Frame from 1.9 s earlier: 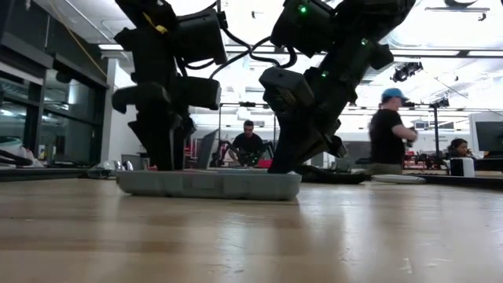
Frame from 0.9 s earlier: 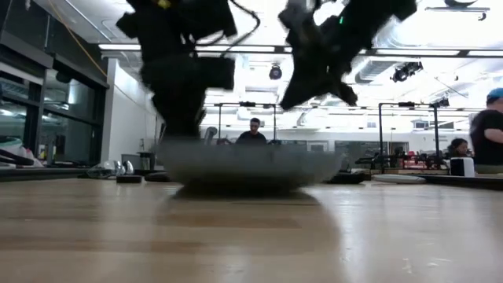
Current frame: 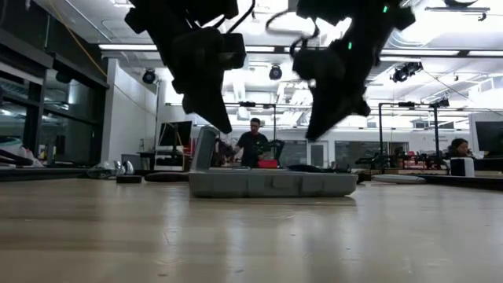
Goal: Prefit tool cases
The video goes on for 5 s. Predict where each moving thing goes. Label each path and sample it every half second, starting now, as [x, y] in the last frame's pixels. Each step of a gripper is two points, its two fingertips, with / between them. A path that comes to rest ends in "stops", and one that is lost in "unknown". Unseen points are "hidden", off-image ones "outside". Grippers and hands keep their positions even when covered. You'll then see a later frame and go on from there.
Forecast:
grey plastic tool case: [273, 183] [254, 183] [257, 183] [260, 183] [272, 183] [262, 184] [257, 184] [276, 183] [279, 182] [268, 183] [263, 183]
robot's left gripper: [229, 132]/[229, 132] [228, 137]/[229, 132] [206, 180]/[199, 187] [213, 187]/[210, 200] [230, 202]/[229, 203] [240, 151]/[240, 151] [171, 194]/[171, 194] [192, 188]/[192, 188] [214, 129]/[214, 129] [218, 132]/[218, 131] [215, 143]/[216, 138]
robot's right gripper: [310, 142]/[310, 142] [306, 189]/[306, 189] [299, 187]/[299, 187] [301, 188]/[301, 188] [299, 187]/[299, 187] [301, 158]/[301, 158] [309, 177]/[309, 177] [304, 165]/[304, 165] [313, 141]/[313, 141] [314, 193]/[314, 193] [309, 163]/[309, 163]

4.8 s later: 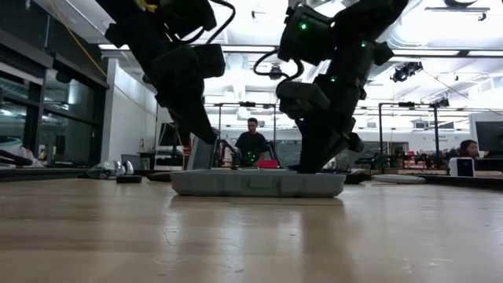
grey plastic tool case: [258, 183] [271, 183] [255, 183] [256, 183] [257, 183] [262, 183] [289, 183] [293, 183] [295, 183] [286, 184] [276, 184]
red-handled hammer: hidden [261, 171] [248, 171] [252, 171] [255, 171] [266, 170] [287, 167] [289, 169] [289, 170] [285, 166] [279, 165]
robot's left gripper: [213, 143]/[214, 140] [214, 143]/[216, 138] [208, 155]/[205, 153] [209, 178]/[203, 189] [220, 191]/[214, 205] [221, 203]/[220, 207] [246, 183]/[246, 185] [259, 140]/[259, 140] [240, 150]/[240, 150] [247, 147]/[247, 147] [247, 157]/[244, 158]
robot's right gripper: [307, 182]/[307, 182] [319, 187]/[319, 187] [310, 192]/[310, 192] [308, 191]/[308, 191] [309, 192]/[309, 192] [310, 197]/[310, 197] [307, 150]/[307, 150] [319, 101]/[319, 101] [344, 139]/[344, 139] [346, 172]/[346, 172] [345, 192]/[345, 192]

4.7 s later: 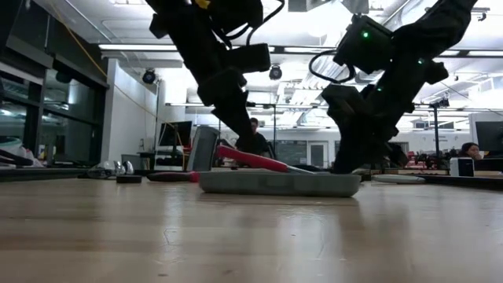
red-handled hammer: [281, 164] [278, 166] [277, 167] [279, 167] [231, 161] [148, 152] [107, 155] [93, 168] [80, 181] stops
robot's left gripper: [255, 143]/[255, 143] [248, 161]/[245, 165] [246, 169]/[243, 174] [240, 185]/[238, 186] [240, 142]/[240, 142] [127, 123]/[125, 123] [60, 143]/[60, 142] [117, 119]/[121, 112] [193, 95]/[202, 82] [229, 127]/[238, 113] [235, 142]/[241, 134]
robot's right gripper: [342, 186]/[342, 186] [343, 192]/[343, 192] [343, 192]/[343, 192] [342, 191]/[342, 191] [334, 151]/[334, 151] [333, 140]/[333, 140] [334, 139]/[334, 139] [334, 139]/[334, 139] [331, 136]/[331, 136] [323, 127]/[323, 127] [320, 137]/[320, 137]

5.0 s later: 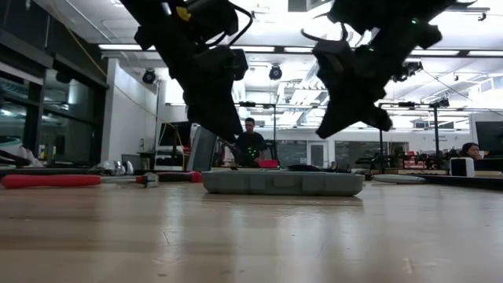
grey plastic tool case: [283, 183] [283, 183] [283, 183] [281, 183] [275, 184] [281, 185] [289, 184] [292, 183] [295, 182] stops
red-handled bit screwdriver: hidden hidden hidden hidden [250, 160] [255, 183] [285, 203] [238, 200] [191, 197] [149, 194] [130, 191]
robot's left gripper: [235, 142]/[241, 134] [239, 139]/[242, 135] [240, 138]/[242, 133] [243, 134]/[244, 127] [237, 135]/[233, 125] [241, 122]/[237, 101] [235, 120]/[232, 95] [216, 117]/[215, 100] [205, 59]/[206, 45] [204, 58]/[206, 45] [174, 108]/[172, 98]
robot's right gripper: [320, 137]/[320, 137] [303, 146]/[303, 146] [309, 150]/[309, 150] [342, 172]/[342, 172] [341, 206]/[341, 206] [340, 207]/[340, 207] [331, 173]/[331, 173] [423, 166]/[423, 166] [425, 233]/[425, 233] [236, 173]/[236, 173] [255, 148]/[255, 148]

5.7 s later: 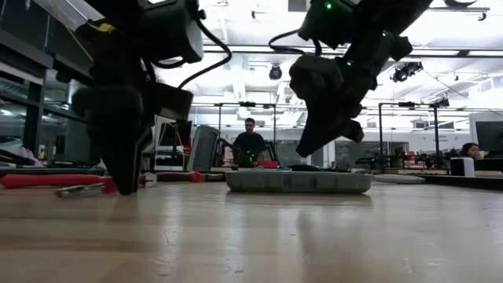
grey plastic tool case: [298, 182] [302, 184] [306, 186] [308, 187] [296, 187] [288, 187] [282, 187] [282, 187] [295, 187] [303, 187] [303, 187]
red-handled bit screwdriver: [102, 186] [89, 184] [75, 182] [67, 181] stops
clear tester screwdriver: hidden hidden hidden hidden [277, 161] [272, 162] [267, 163] [268, 164] [270, 162] [215, 160] [212, 169]
robot's left gripper: [131, 195]/[128, 196] [146, 154]/[147, 154] [204, 117]/[207, 110] [231, 127]/[235, 118] [251, 116]/[252, 109] [244, 121]/[239, 120] [261, 148]/[253, 146] [260, 166]/[254, 167] [245, 157]/[244, 157] [192, 152]/[193, 152] [196, 164]/[200, 164]
robot's right gripper: [301, 154]/[301, 154] [296, 158]/[296, 158] [305, 180]/[305, 180] [320, 148]/[320, 148] [327, 194]/[327, 194] [321, 196]/[321, 196] [320, 197]/[320, 197] [320, 197]/[320, 197] [318, 179]/[318, 179] [319, 165]/[319, 165] [318, 163]/[318, 163]

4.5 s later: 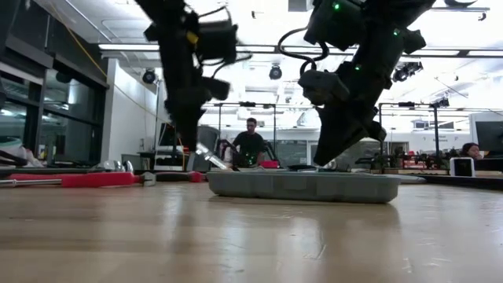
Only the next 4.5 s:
grey plastic tool case: [303, 187] [303, 187] [303, 187] [303, 187] [303, 187] [299, 188] [321, 189] [321, 189] [308, 188] [305, 188]
clear tester screwdriver: [215, 160] [212, 169] [193, 180] stops
robot's left gripper: [192, 152]/[193, 152] [196, 164]/[200, 164] [197, 153]/[203, 151] [227, 139]/[228, 139] [224, 155]/[224, 155] [224, 188]/[224, 188] [211, 192]/[211, 192] [216, 167]/[216, 167] [208, 192]/[208, 192] [182, 188]/[182, 188]
robot's right gripper: [319, 165]/[319, 165] [318, 163]/[318, 163] [319, 163]/[319, 163] [334, 157]/[334, 157] [356, 169]/[356, 169] [365, 181]/[365, 181] [352, 174]/[352, 174] [386, 158]/[386, 158] [378, 193]/[378, 193] [379, 186]/[379, 186]

